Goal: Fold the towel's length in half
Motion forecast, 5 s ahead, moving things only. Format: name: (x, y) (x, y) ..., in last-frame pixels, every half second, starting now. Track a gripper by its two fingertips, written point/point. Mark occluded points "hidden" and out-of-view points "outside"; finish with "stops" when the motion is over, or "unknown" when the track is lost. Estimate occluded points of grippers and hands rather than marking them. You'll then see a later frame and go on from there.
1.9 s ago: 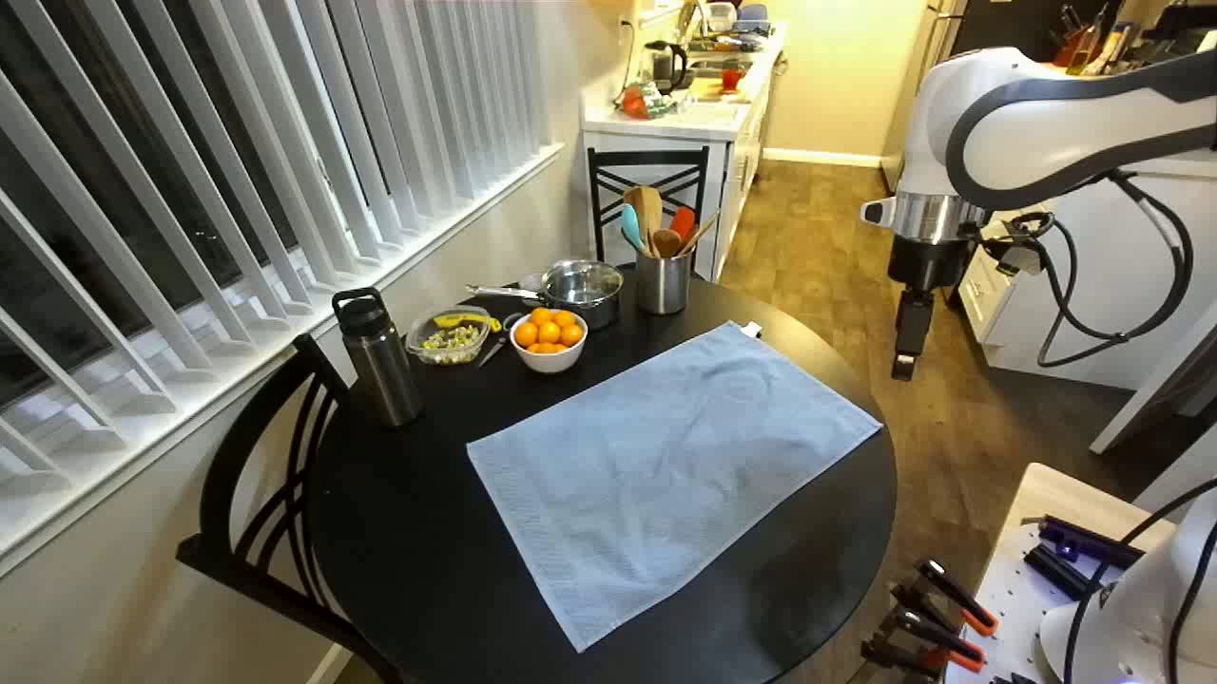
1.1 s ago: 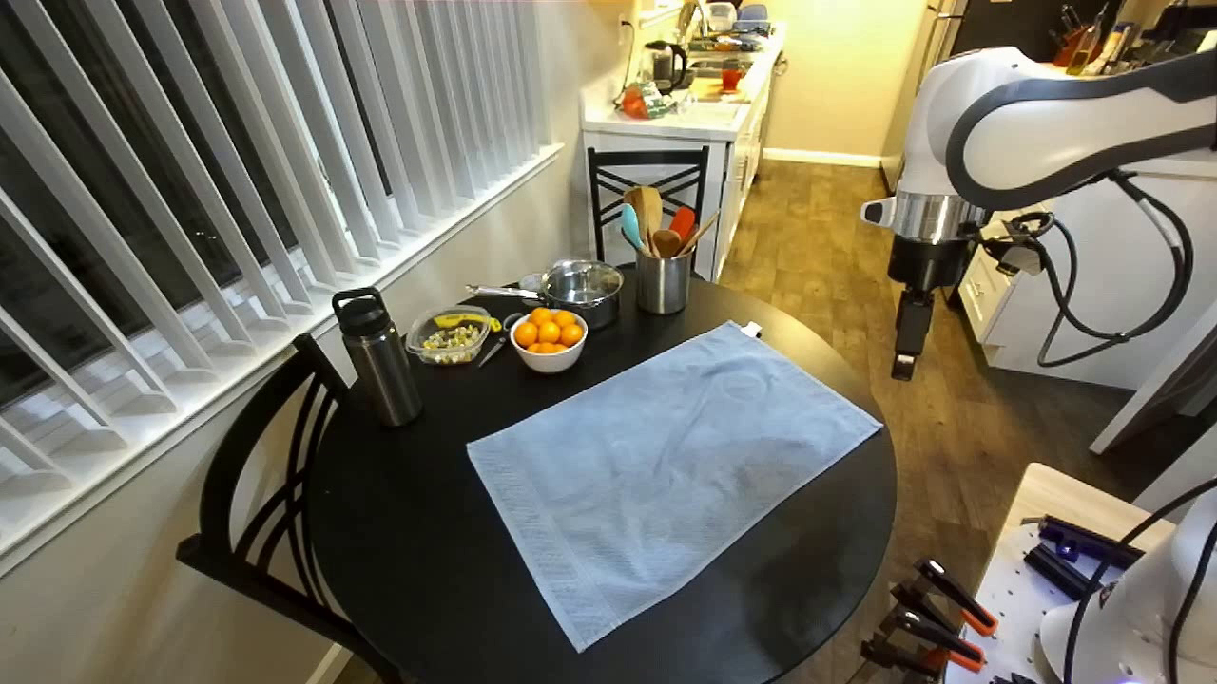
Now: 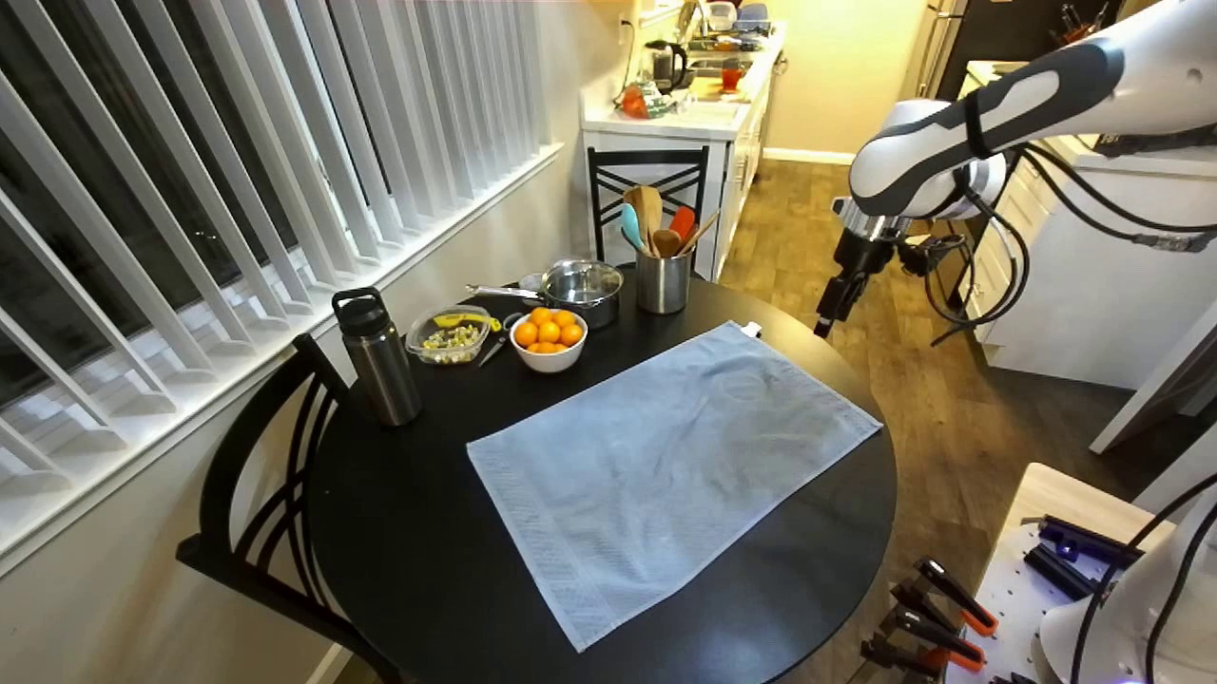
gripper: (840, 320)/(821, 335) (838, 321)/(820, 336) (814, 320)/(791, 328) (793, 330)/(766, 338) (792, 342)/(762, 350) (789, 351)/(760, 359) (779, 354)/(752, 363) (767, 359)/(740, 368) (769, 359)/(748, 365) (767, 360)/(759, 362) (766, 357)/(765, 357)

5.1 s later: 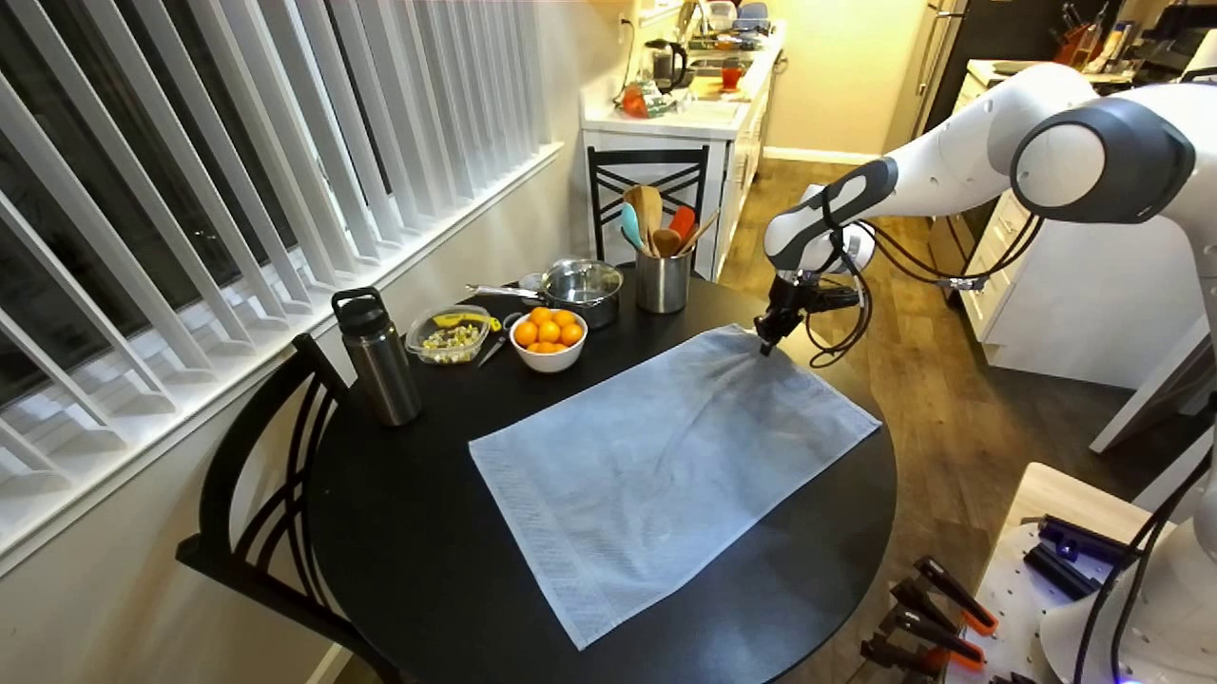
light blue towel: (660, 464) (692, 438) (721, 420) (740, 407) (738, 407) (732, 408) (720, 413) (708, 420) (699, 427) stops
gripper: (767, 354)/(766, 354) (797, 325)/(796, 326) (825, 314)/(823, 314) (839, 299)/(838, 299) (820, 303)/(819, 304) (799, 311)/(798, 312) (767, 321)/(766, 322) (728, 330)/(726, 331) (695, 349)/(693, 349) (670, 366)/(668, 367) (643, 359)/(641, 360)

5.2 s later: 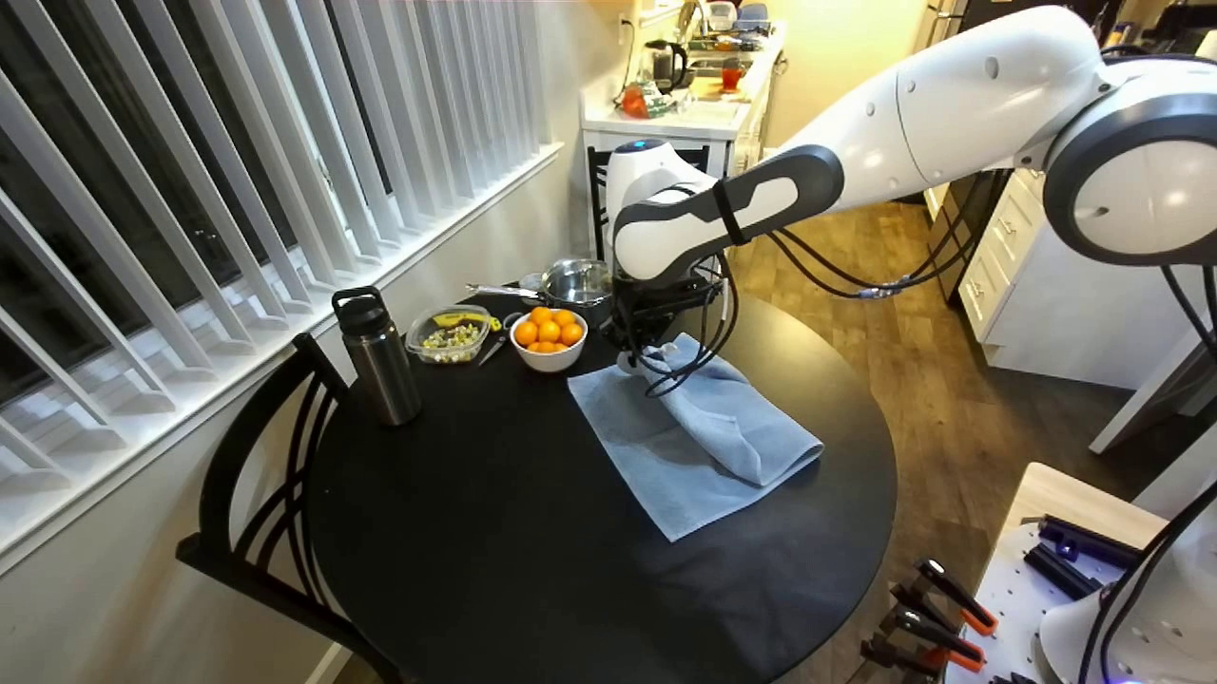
gripper: (637, 363)/(635, 364) (629, 371)/(627, 371) (626, 382)/(625, 382) (616, 397)/(614, 398) (612, 405)/(609, 406) (621, 400)/(597, 409) (633, 388)/(592, 406) (657, 376)/(629, 405) (688, 369)/(676, 401) (708, 387)/(701, 418) (712, 393)/(703, 423)

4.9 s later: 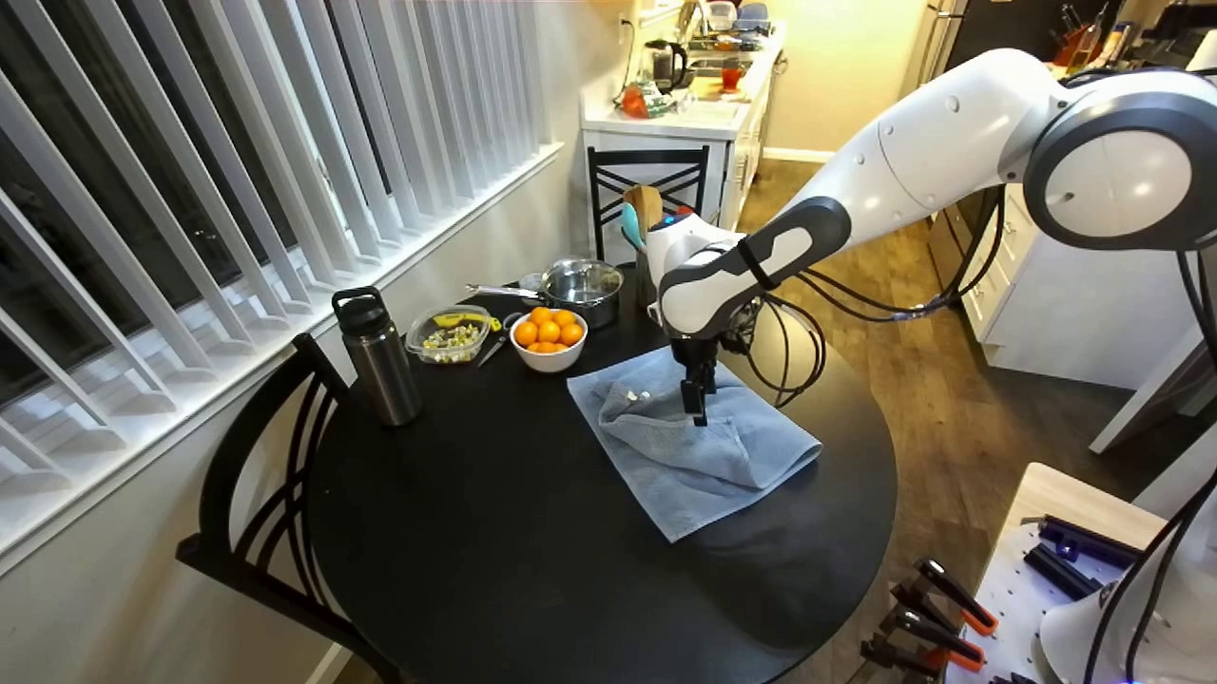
gripper: (712, 393)/(702, 423) (712, 395)/(703, 425) (714, 418)/(704, 446) (711, 423)/(701, 450) (709, 429)/(701, 453) (710, 436)/(702, 459) (709, 447)/(704, 461) (706, 449)/(705, 452) (700, 453)/(700, 454) (688, 473)/(688, 474) (671, 492)/(671, 492)

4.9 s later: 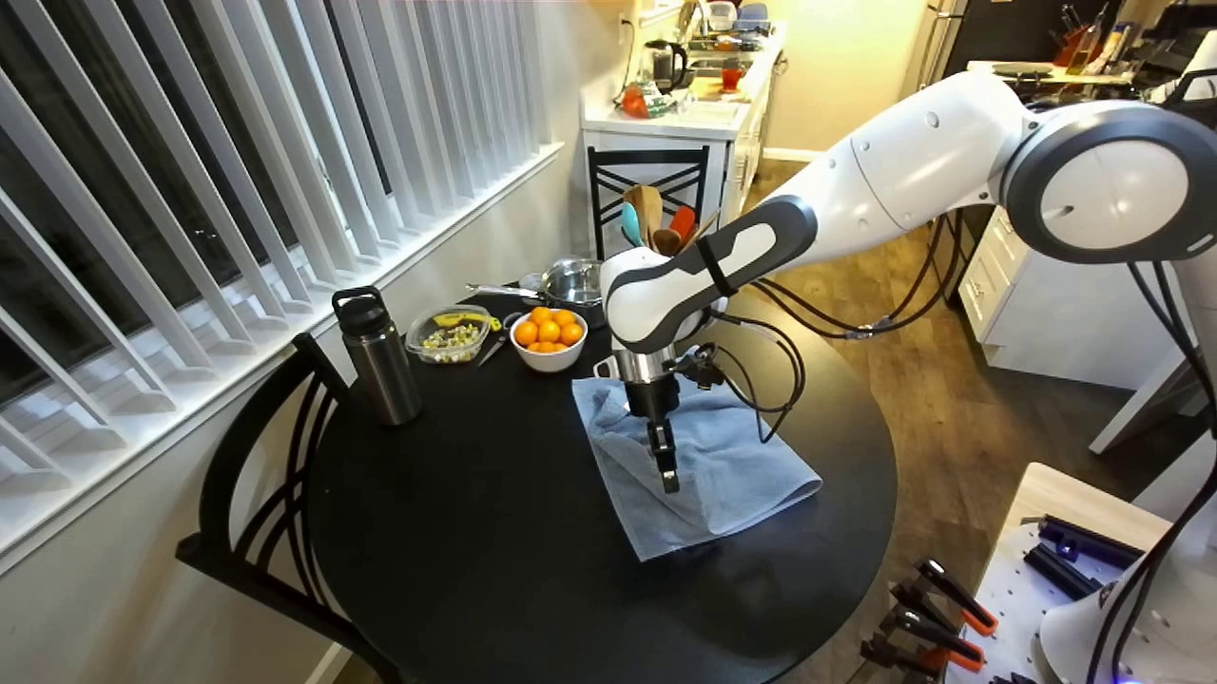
gripper: (673, 489)/(674, 490) (658, 509)/(658, 509) (653, 519)/(653, 519) (653, 518)/(655, 528) (654, 516)/(660, 533) (638, 477)/(640, 498) (621, 425)/(612, 448) (644, 394)/(627, 410) (656, 383)/(634, 390) (652, 390)/(628, 393) (643, 387)/(618, 387)

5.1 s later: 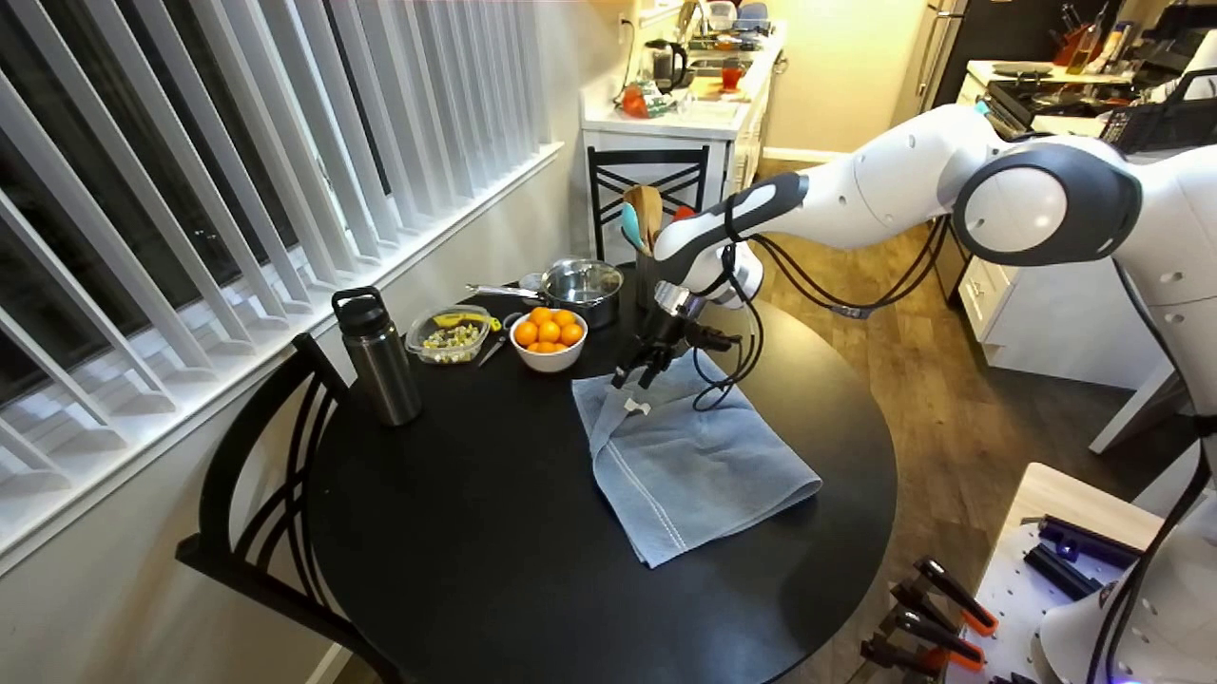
gripper: (642, 387)/(617, 387) (638, 391)/(613, 389) (628, 395)/(602, 390) (625, 400)/(602, 393) (618, 403)/(607, 399) (612, 395)/(611, 394) (607, 375)/(605, 375) (596, 365)/(594, 365) (594, 377)/(586, 377) (598, 377)/(576, 381) (613, 381)/(583, 388)

